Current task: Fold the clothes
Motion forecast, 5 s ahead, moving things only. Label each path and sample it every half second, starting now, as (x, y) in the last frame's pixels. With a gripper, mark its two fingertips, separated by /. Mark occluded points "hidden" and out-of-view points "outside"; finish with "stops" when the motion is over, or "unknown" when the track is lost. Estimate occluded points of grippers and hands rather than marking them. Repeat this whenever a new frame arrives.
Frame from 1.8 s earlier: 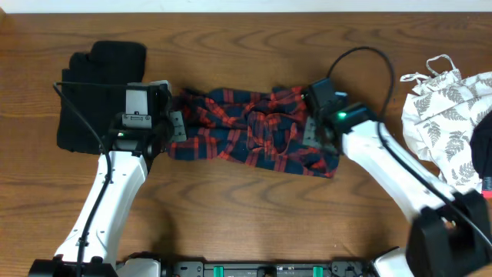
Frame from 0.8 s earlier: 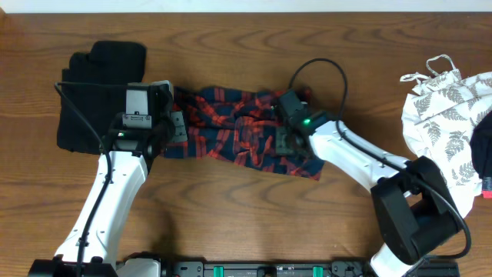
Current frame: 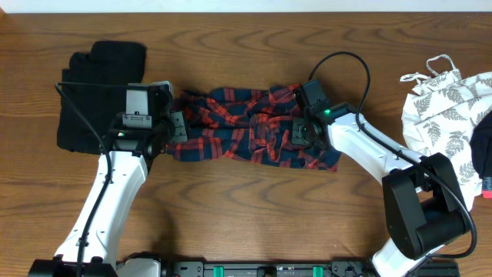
red and navy plaid garment: (255, 127) (253, 126) (265, 122) (293, 115) (294, 115) (294, 115) (294, 115) (291, 115) (288, 113) (286, 111) (289, 113)
robot's right gripper: (297, 137)/(311, 139) (286, 133)/(302, 134) (303, 135)/(316, 138) (336, 131)/(350, 135) (318, 112)/(337, 116) (348, 146)/(371, 150) (341, 153)/(360, 157) (349, 152)/(349, 152) (318, 135)/(318, 135) (304, 144)/(317, 144) (309, 122)/(329, 122)

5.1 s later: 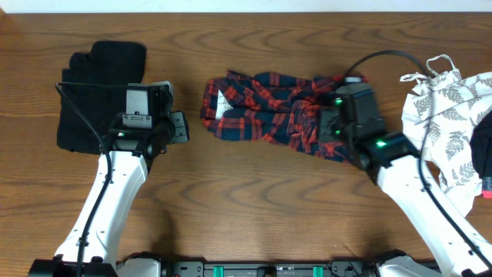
red and navy plaid garment: (290, 114) (289, 114) (289, 114) (289, 114) (289, 114) (288, 116) (286, 123) (286, 123) (286, 123) (286, 123) (293, 119)
robot's left gripper: (174, 121)/(186, 120) (174, 121)/(186, 120) (174, 121)/(186, 120) (174, 121)/(186, 120) (174, 121)/(186, 120) (174, 121)/(187, 120) (174, 116)/(187, 115) (185, 107)/(197, 106) (201, 101)/(212, 101) (179, 99)/(195, 97) (188, 105)/(201, 101)
robot's right gripper: (319, 115)/(337, 116) (336, 129)/(350, 131) (325, 133)/(343, 136) (338, 77)/(364, 80) (340, 70)/(360, 74) (319, 99)/(339, 102) (319, 110)/(342, 111) (333, 100)/(359, 100) (327, 133)/(348, 133) (324, 137)/(344, 138) (334, 130)/(354, 128)

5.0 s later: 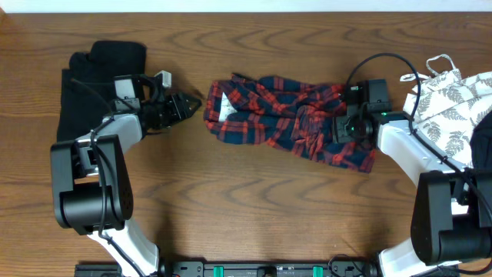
red and navy plaid garment: (293, 119) (296, 115) (297, 115) (298, 114) (297, 114) (297, 114) (297, 114) (295, 113) (270, 111) (240, 109) (220, 108)
robot's left gripper: (188, 105)/(201, 101) (203, 110)/(216, 107) (213, 108)/(224, 105) (229, 104)/(232, 103) (215, 100)/(216, 100) (210, 112)/(217, 107) (219, 108)/(227, 103) (217, 102)/(217, 102) (197, 93)/(198, 93) (166, 87)/(166, 87) (132, 91)/(133, 90)
robot's right gripper: (334, 130)/(354, 128) (336, 112)/(355, 105) (338, 116)/(356, 109) (338, 118)/(356, 111) (338, 120)/(357, 113) (338, 121)/(357, 114) (339, 121)/(357, 114) (339, 121)/(357, 115) (328, 119)/(354, 110) (330, 99)/(356, 91) (330, 102)/(354, 95)

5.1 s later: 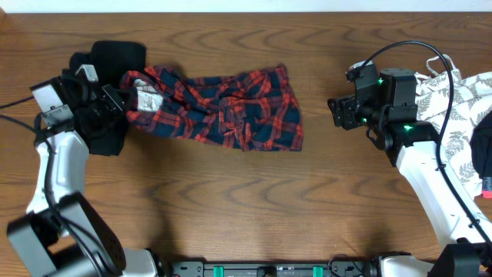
red and navy plaid garment: (218, 108) (202, 110) (211, 109) (228, 109) (238, 111) (244, 110) (249, 107) (259, 98) (266, 98) stops
robot's left gripper: (130, 90)/(131, 90) (116, 89)/(117, 89) (151, 81)/(152, 80) (255, 99)/(255, 99) (267, 114)/(267, 114) (281, 100)/(282, 100) (282, 83)/(282, 83) (286, 53)/(287, 53) (287, 69)/(287, 69) (258, 53)/(290, 60) (249, 39)/(286, 49)
robot's right gripper: (330, 102)/(354, 95) (330, 104)/(354, 97) (330, 105)/(354, 98) (329, 106)/(353, 100) (329, 108)/(353, 102) (329, 111)/(353, 105) (327, 111)/(352, 105) (324, 114)/(348, 108) (315, 118)/(340, 110) (314, 121)/(339, 113) (316, 121)/(333, 114)

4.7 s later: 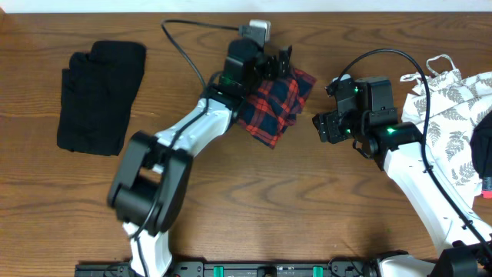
red and navy plaid garment: (266, 98) (266, 98) (264, 97) (261, 96) (257, 96) (254, 95) (254, 95) (256, 95) (258, 95) (249, 93) (237, 91)
robot's left gripper: (260, 39)/(294, 47) (232, 76)/(268, 85) (218, 84)/(250, 91) (217, 93)/(248, 99) (207, 87)/(238, 92) (203, 88)/(234, 92) (183, 79)/(216, 81) (236, 105)/(237, 105) (239, 108)/(240, 109) (230, 106)/(238, 107) (209, 102)/(218, 102)
robot's right gripper: (314, 121)/(339, 113) (316, 112)/(323, 109) (285, 83)/(287, 82) (273, 102)/(276, 100) (275, 99)/(279, 98) (275, 99)/(279, 98) (277, 100)/(280, 98) (277, 100)/(280, 98) (277, 100)/(280, 98) (276, 100)/(279, 99) (279, 105)/(282, 104)

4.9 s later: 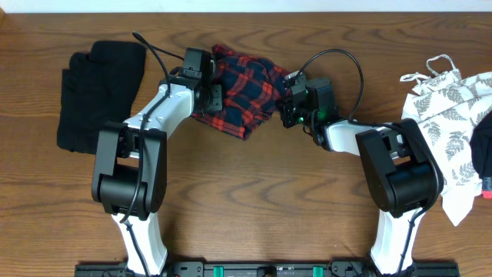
red and navy plaid garment: (238, 91) (234, 92) (230, 93) (227, 94) (231, 95) (234, 96) (234, 97) (234, 98) (234, 99) (238, 100) (244, 102)
robot's left gripper: (209, 102)/(218, 102) (205, 102)/(214, 102) (192, 95)/(213, 95) (180, 90)/(204, 90) (180, 95)/(202, 96) (196, 103)/(215, 103) (188, 94)/(221, 96) (169, 80)/(198, 78) (173, 85)/(198, 82) (199, 94)/(222, 92) (218, 113)/(219, 113)
robot's right gripper: (279, 105)/(282, 104) (285, 107)/(288, 106) (290, 95)/(300, 91) (285, 126)/(304, 120) (282, 129)/(299, 123) (282, 128)/(298, 123) (296, 116)/(313, 116) (298, 116)/(317, 118) (300, 110)/(319, 112) (299, 115)/(318, 117) (300, 116)/(318, 118)

